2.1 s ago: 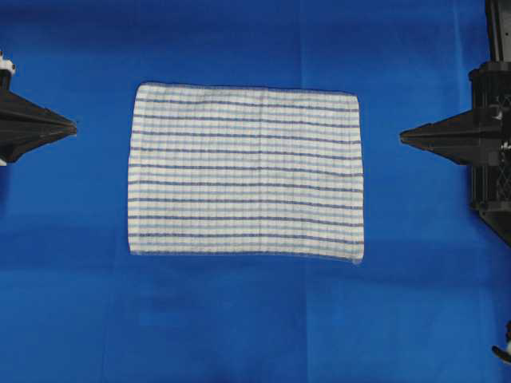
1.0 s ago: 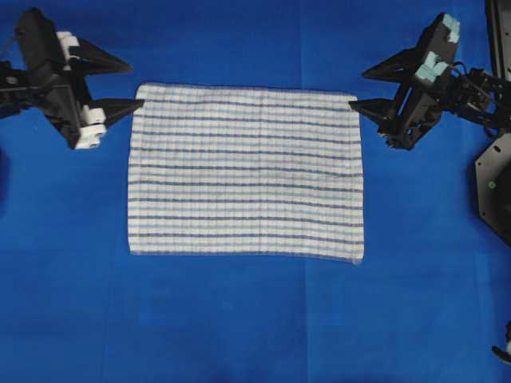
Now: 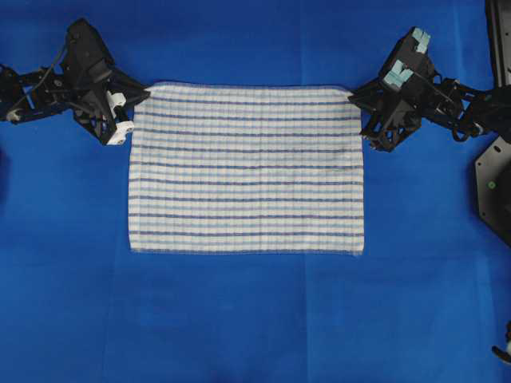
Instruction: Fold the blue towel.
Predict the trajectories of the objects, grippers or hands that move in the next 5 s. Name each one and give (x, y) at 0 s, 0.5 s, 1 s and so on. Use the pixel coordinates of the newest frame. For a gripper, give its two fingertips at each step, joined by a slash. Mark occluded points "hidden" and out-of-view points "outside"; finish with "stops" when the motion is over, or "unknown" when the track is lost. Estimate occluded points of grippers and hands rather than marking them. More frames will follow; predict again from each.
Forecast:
blue and white striped towel: (246, 169) (246, 168) (247, 167) (246, 180) (246, 193) (245, 206) stops
robot's left gripper: (146, 91)/(148, 96) (150, 86)/(152, 91) (148, 97)/(151, 102) (139, 154)/(140, 160) (134, 204)/(133, 210) (131, 208)/(130, 214) (142, 189)/(136, 238) (145, 149)/(147, 191) (153, 145)/(157, 182) (150, 165)/(151, 168) (151, 164)/(152, 167)
robot's right gripper: (352, 98)/(354, 94) (351, 91)/(353, 88) (354, 104)/(355, 101) (364, 148)/(365, 145) (366, 193)/(367, 190) (357, 207)/(359, 198) (353, 224)/(361, 183) (350, 196)/(360, 155) (347, 184)/(361, 146) (350, 166)/(351, 163) (349, 165)/(350, 162)

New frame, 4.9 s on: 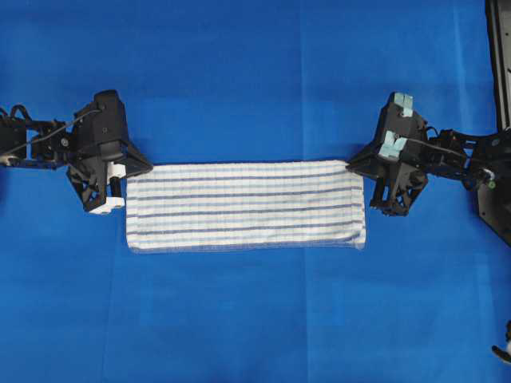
blue and white striped towel: (245, 205) (245, 201) (253, 185) (262, 159) (270, 139) (276, 134) (276, 135) (275, 136) (265, 143) (241, 151) (240, 152)
robot's left gripper: (150, 165)/(151, 169) (153, 157)/(154, 160) (166, 195)/(166, 198) (201, 227)/(200, 231) (255, 240)/(255, 245) (296, 236)/(296, 240) (312, 236)/(312, 240) (275, 233)/(275, 237) (256, 233)/(256, 237) (238, 212)/(241, 256) (195, 157)/(201, 194)
robot's right gripper: (350, 166)/(351, 163) (350, 160)/(351, 157) (346, 131)/(347, 128) (323, 64)/(324, 61) (284, 26)/(286, 22) (284, 11)/(286, 8) (299, 8)/(301, 5) (268, 13)/(269, 10) (247, 23)/(248, 19) (239, 42)/(257, 2) (264, 51)/(284, 11)

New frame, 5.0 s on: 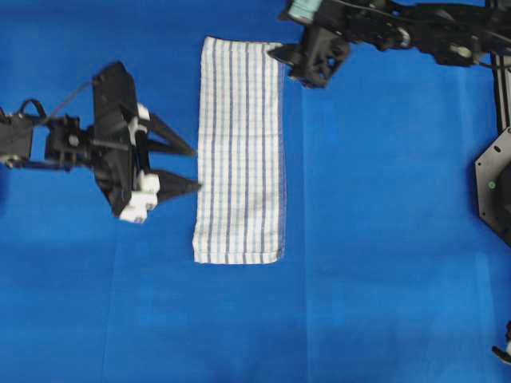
blue and white striped towel: (240, 152) (240, 152) (240, 152) (240, 152) (240, 152) (240, 150) (240, 150) (240, 151) (240, 168) (240, 188) (240, 203)
robot's left gripper: (195, 154)/(201, 191) (187, 93)/(198, 130) (185, 87)/(197, 123) (188, 32)/(206, 64) (193, 27)/(212, 54) (206, 41)/(212, 51) (215, 45)/(217, 50) (214, 50)/(216, 55) (210, 101)/(212, 106) (204, 182)/(204, 189) (204, 226)/(203, 233)
robot's right gripper: (265, 51)/(285, 12) (297, 101)/(313, 59) (297, 99)/(315, 57) (277, 61)/(300, 25) (270, 59)/(293, 27) (274, 58)/(284, 46) (276, 52)/(279, 48) (278, 49)/(281, 45) (282, 98)/(285, 93) (283, 171)/(285, 166) (283, 205)/(284, 199)

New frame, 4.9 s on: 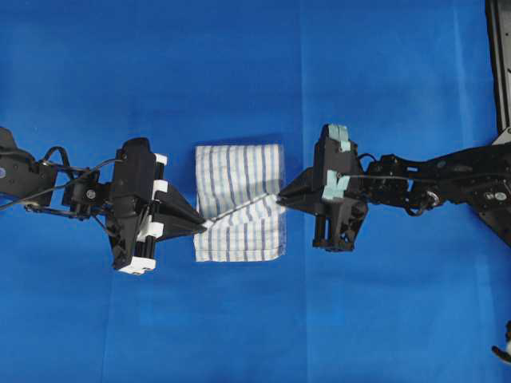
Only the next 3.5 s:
robot's left gripper: (204, 223)/(204, 230) (203, 231)/(202, 237) (202, 213)/(198, 255) (189, 208)/(183, 251) (136, 181)/(125, 228) (78, 149)/(67, 197) (68, 153)/(59, 197) (67, 153)/(58, 197)
robot's right gripper: (283, 200)/(284, 195) (284, 214)/(285, 208) (278, 238)/(285, 194) (286, 234)/(291, 184) (352, 193)/(353, 137) (399, 190)/(398, 137) (401, 181)/(405, 130) (401, 181)/(405, 130)

